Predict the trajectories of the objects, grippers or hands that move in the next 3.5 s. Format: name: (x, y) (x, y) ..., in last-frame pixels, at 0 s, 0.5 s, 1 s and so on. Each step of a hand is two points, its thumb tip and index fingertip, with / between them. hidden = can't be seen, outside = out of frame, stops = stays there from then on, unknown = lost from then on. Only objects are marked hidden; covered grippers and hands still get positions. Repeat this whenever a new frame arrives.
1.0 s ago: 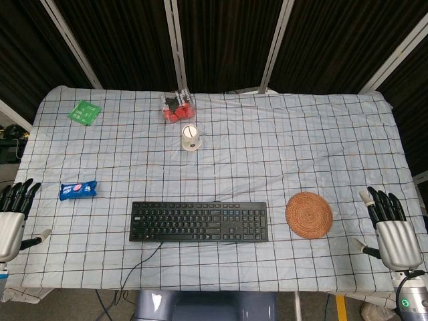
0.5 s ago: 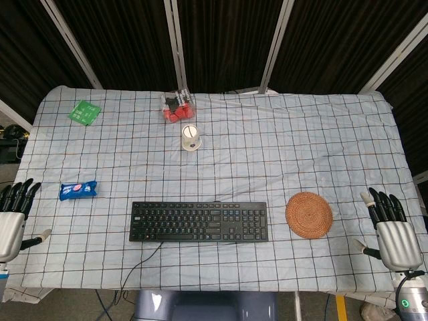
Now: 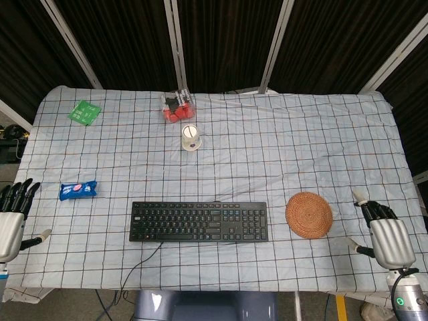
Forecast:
right robot hand: (347, 239)/(355, 191) (307, 227)/(303, 193) (278, 234)/(272, 205) (268, 238)/(262, 211) (267, 238)/(261, 213) (265, 237)/(260, 213) stops

